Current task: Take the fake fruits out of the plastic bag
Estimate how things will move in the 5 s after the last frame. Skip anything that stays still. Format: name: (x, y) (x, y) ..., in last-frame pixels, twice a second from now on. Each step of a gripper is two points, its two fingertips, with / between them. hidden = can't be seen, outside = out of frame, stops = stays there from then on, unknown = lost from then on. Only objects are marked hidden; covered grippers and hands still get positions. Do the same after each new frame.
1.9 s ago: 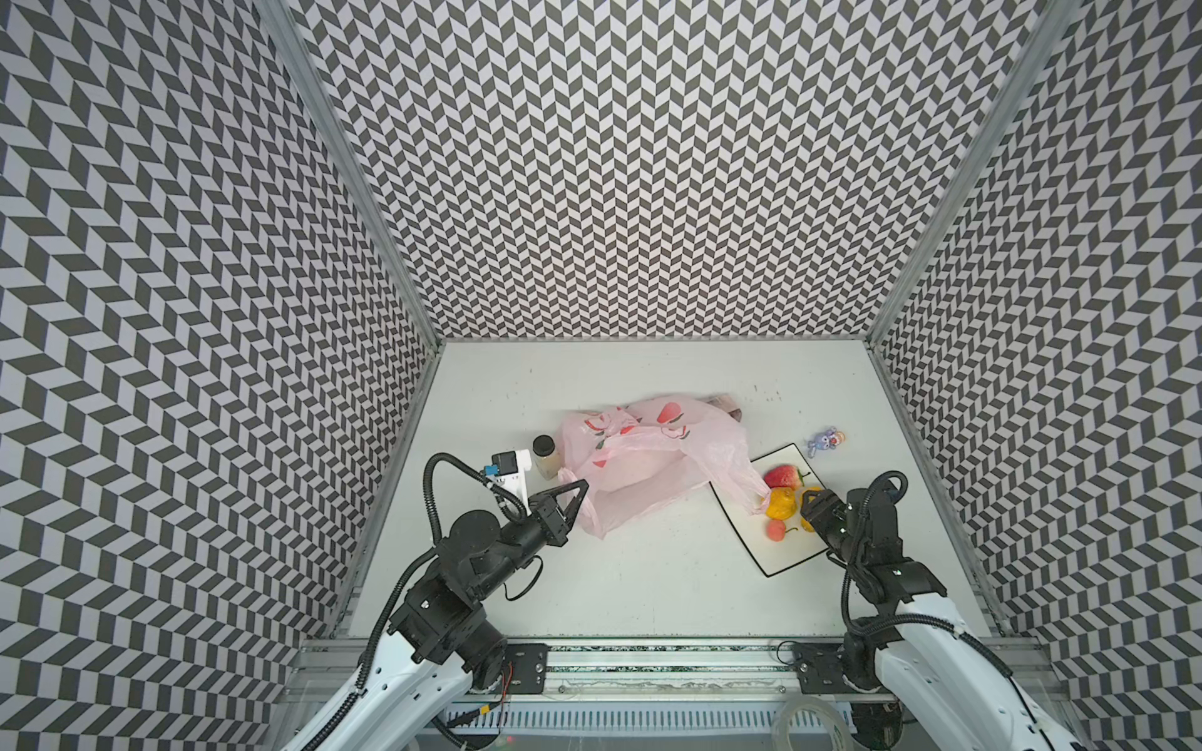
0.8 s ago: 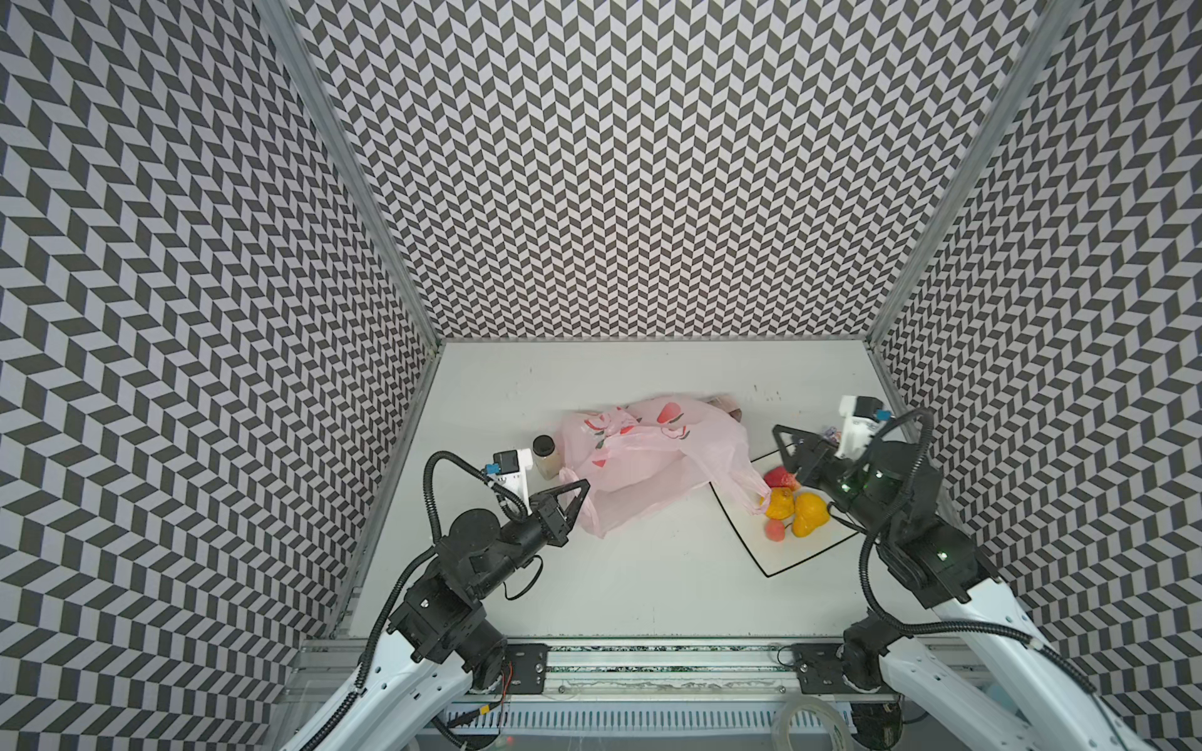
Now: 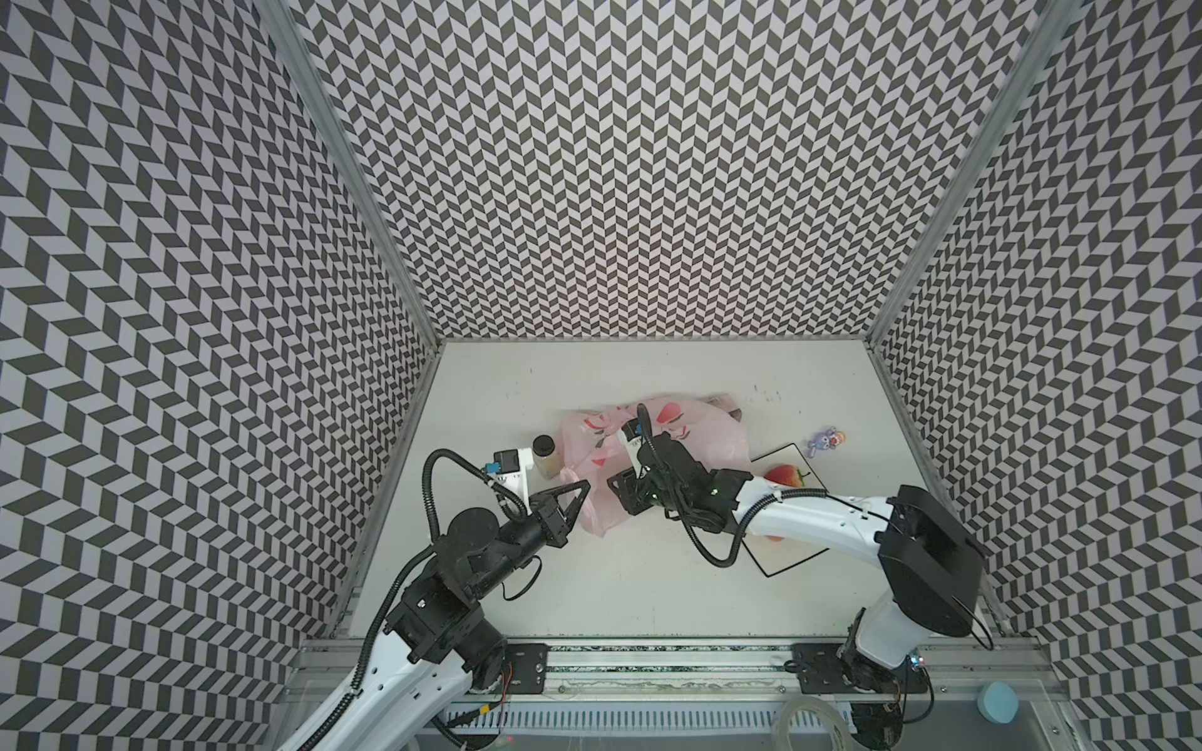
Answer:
pink plastic bag: (652, 454) (650, 452) (648, 447) (640, 436) (646, 444) (658, 451) (664, 452) (666, 454) (676, 459) (664, 475) (657, 479)
left gripper: (586, 481)/(590, 486) (586, 488)/(590, 492) (599, 498)/(601, 503) (621, 518)/(623, 524) (607, 501)/(609, 507) (619, 476)/(617, 509) (655, 470)/(647, 512) (648, 469)/(642, 502) (665, 463)/(660, 484) (637, 494)/(630, 515) (620, 501)/(612, 524)
right gripper: (622, 501)/(607, 481) (635, 471)/(629, 449) (631, 452)/(627, 437) (636, 437)/(632, 419) (640, 449)/(642, 434) (646, 463)/(652, 448) (648, 466)/(654, 451) (648, 464)/(654, 449) (658, 467)/(661, 450) (662, 470)/(667, 455) (640, 477)/(644, 462)

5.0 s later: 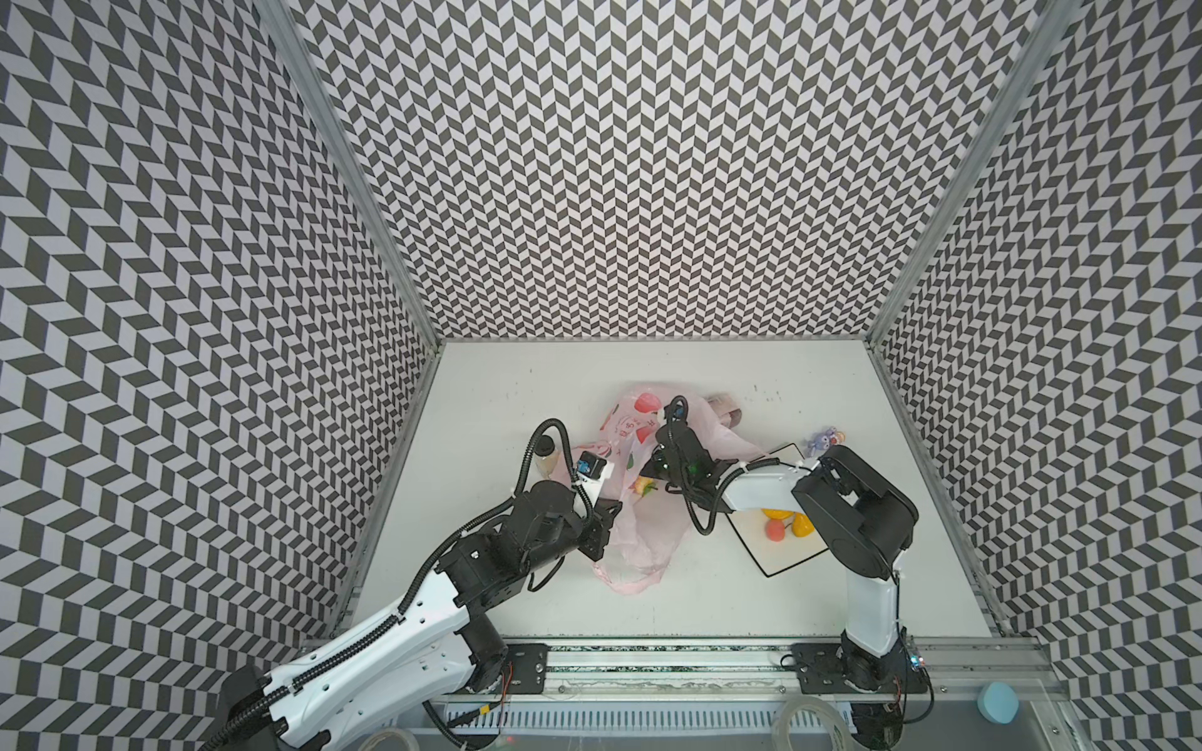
red fake strawberry: (644, 484) (642, 481) hidden (650, 490) (682, 500) (714, 523) (738, 545) hidden hidden hidden (746, 499)
left gripper: (620, 501)/(612, 524) (620, 496)/(612, 524) (614, 492)/(609, 520) (609, 488)/(607, 511) (607, 486)/(606, 507) (606, 484)/(605, 504) stops
right gripper: (640, 475)/(644, 462) (639, 500)/(635, 469) (635, 505)/(631, 471) (644, 502)/(649, 478) (670, 508)/(686, 488) (700, 528)/(721, 509) (727, 548)/(740, 530) (731, 526)/(736, 500) (722, 509)/(721, 481) (723, 503)/(726, 473) (747, 505)/(743, 468)

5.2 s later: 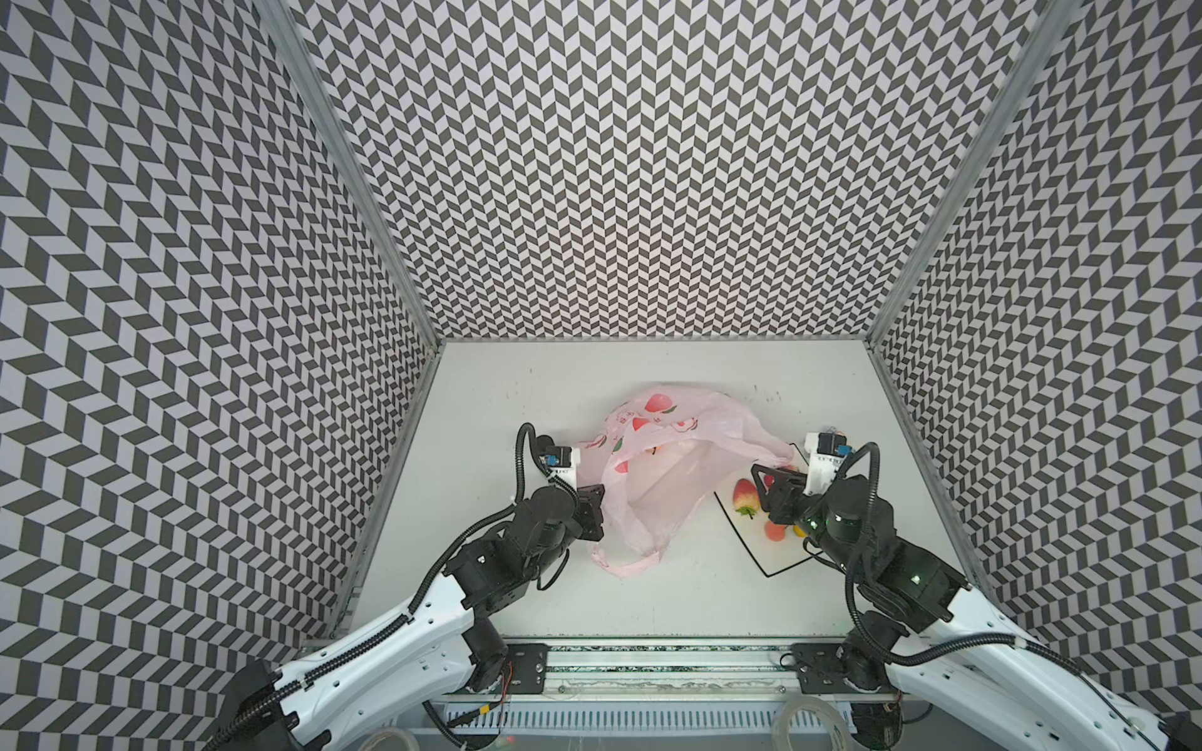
pink plastic bag: (672, 464) (674, 466) (674, 466) (673, 466) (672, 464) (672, 462) (665, 467) (670, 454) (661, 421) stops
red-yellow fake strawberry: (652, 449) hidden hidden hidden hidden hidden (663, 467) (686, 492) (749, 499) (766, 511) (772, 483)
left gripper: (605, 486)/(603, 498) (605, 486)/(603, 498) (605, 488)/(604, 499) (606, 490)/(605, 501) (606, 489)/(604, 501) (605, 488)/(603, 501) (594, 498)/(594, 511) (595, 475)/(599, 488) (594, 415)/(599, 424) (605, 411)/(610, 417) (547, 383)/(597, 396)
right gripper: (766, 509)/(753, 466) (682, 513)/(661, 484) (655, 491)/(647, 467) (641, 470)/(648, 452) (641, 464)/(650, 447) (644, 462)/(652, 445) (655, 477)/(672, 462) (684, 505)/(706, 486) (742, 513)/(761, 505) (757, 520)/(778, 513) (764, 492)/(787, 486)

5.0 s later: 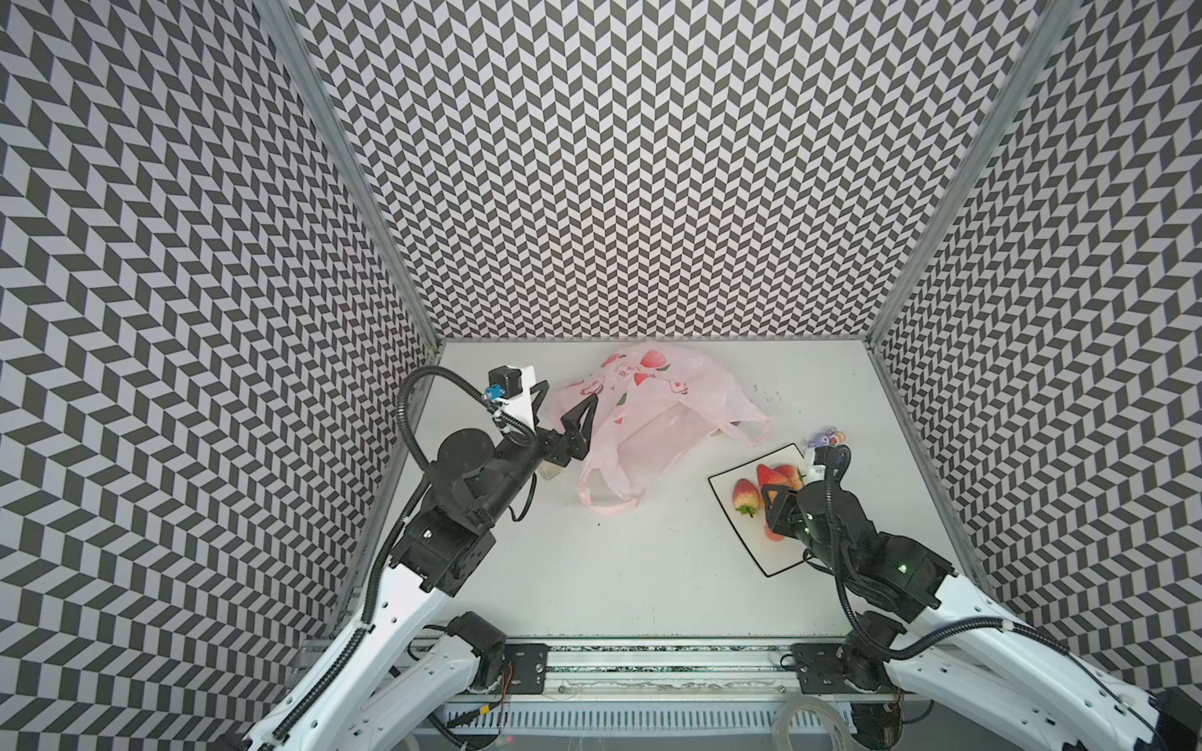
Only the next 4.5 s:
left gripper: (547, 383)/(597, 396) (525, 420)/(571, 426) (518, 432)/(562, 437) (516, 434)/(559, 439) (514, 436)/(558, 439) (513, 436)/(556, 439) (475, 424)/(526, 424) (448, 443)/(488, 439) (458, 441)/(496, 440) (474, 427)/(510, 426)
right gripper: (764, 492)/(787, 486) (770, 478)/(788, 466) (755, 476)/(771, 460) (742, 479)/(756, 462) (734, 481)/(748, 464) (734, 481)/(748, 464) (797, 425)/(832, 425) (824, 417)/(868, 418) (807, 432)/(844, 428) (802, 428)/(839, 430)

